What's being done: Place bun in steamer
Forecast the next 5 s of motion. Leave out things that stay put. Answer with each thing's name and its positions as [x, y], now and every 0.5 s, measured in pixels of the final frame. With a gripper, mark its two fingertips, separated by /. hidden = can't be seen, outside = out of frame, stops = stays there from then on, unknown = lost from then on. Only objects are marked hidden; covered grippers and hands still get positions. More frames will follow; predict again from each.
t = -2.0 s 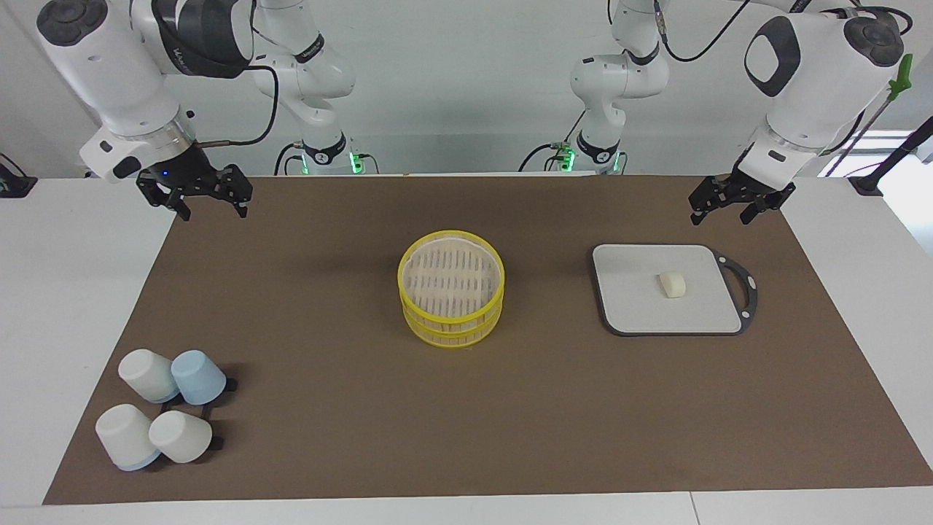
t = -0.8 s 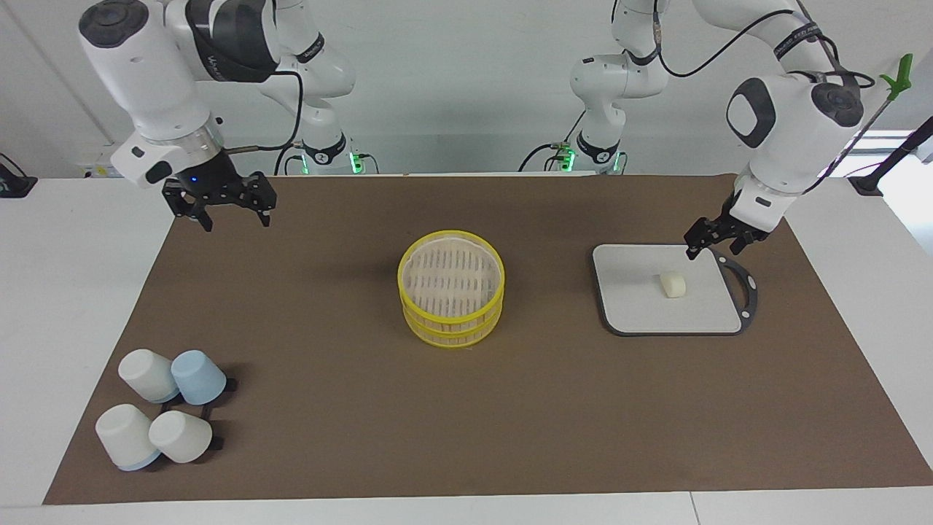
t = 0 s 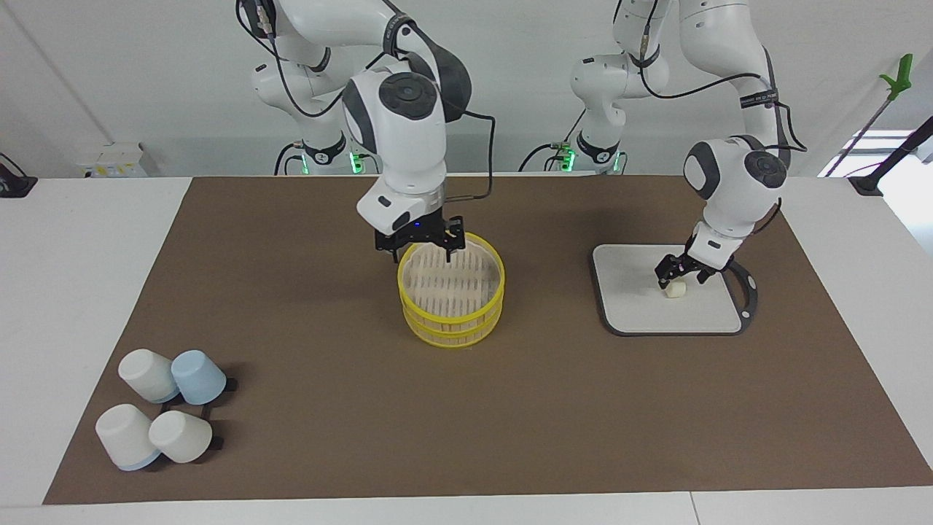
white bun: [674, 286] [674, 286] [675, 287] [673, 283] [668, 278] [662, 274] [660, 273] [624, 271] [519, 269] [476, 283] [459, 295]
yellow-rimmed bamboo steamer lid: [452, 279] [452, 279] [452, 279] [452, 279] [452, 279] [452, 277] [437, 270] [374, 274] [298, 303] [284, 306] [274, 309]
robot's left gripper: [663, 287]/[699, 282] [658, 287]/[693, 283] [664, 289]/[680, 287] [677, 283]/[691, 281] [663, 277]/[678, 275] [649, 275]/[664, 271] [648, 274]/[663, 271] [626, 274]/[641, 270] [508, 269]/[524, 264] [448, 295]/[463, 290] [449, 299]/[464, 294]
robot's right gripper: [395, 261]/[442, 261] [465, 265]/[508, 269] [477, 267]/[520, 271] [474, 268]/[515, 272] [480, 268]/[520, 270] [488, 270]/[511, 272] [499, 266]/[504, 267] [420, 266]/[425, 266] [360, 285]/[365, 285] [335, 292]/[340, 291] [335, 292]/[340, 291]

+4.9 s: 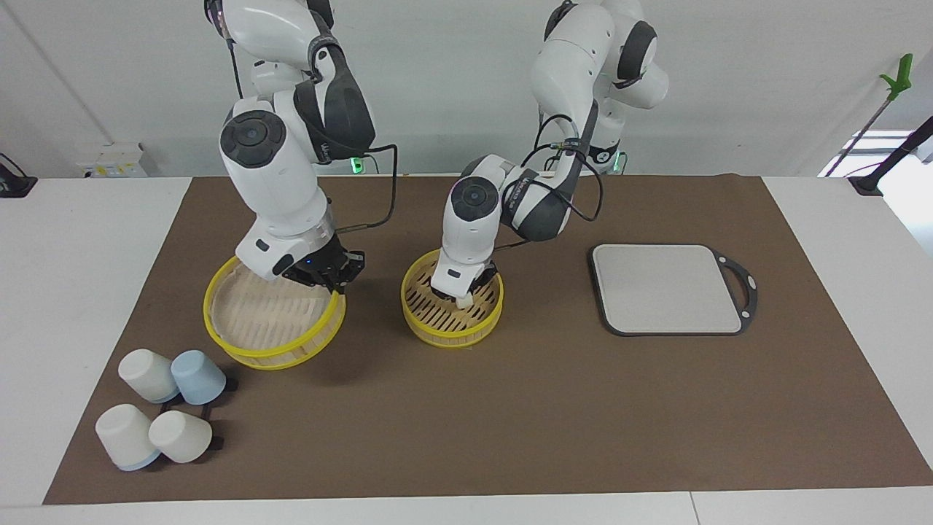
yellow-rimmed bamboo steamer lid: [274, 309] [274, 309] [279, 307] [343, 287] [433, 279] [452, 279] stops
robot's left gripper: [451, 299]/[467, 294] [440, 294]/[459, 289] [448, 295]/[485, 282] [569, 287]/[603, 265] [669, 252]/[710, 241] [707, 202]/[750, 198] [680, 201]/[723, 200] [695, 207]/[738, 206] stops
robot's right gripper: [335, 292]/[340, 291] [335, 292]/[339, 291] [335, 292]/[340, 292] [409, 276]/[414, 276] [495, 282]/[499, 283] stops

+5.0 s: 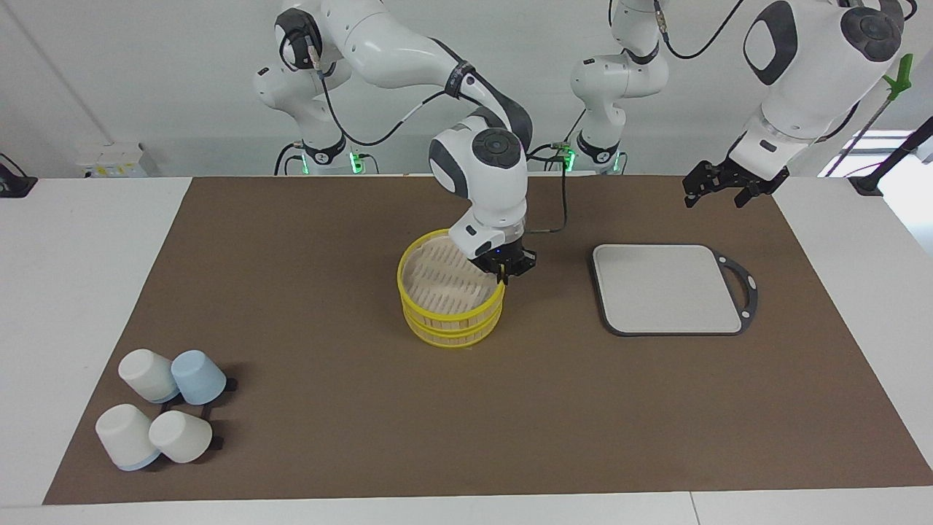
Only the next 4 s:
robot's right gripper: [500, 283]/[504, 283] [500, 285]/[505, 286] [495, 282]/[509, 283] [388, 262]/[437, 258] [236, 264]/[288, 256] [215, 257]/[265, 251] [199, 248]/[250, 245] [200, 241]/[250, 238] [200, 235]/[250, 232]

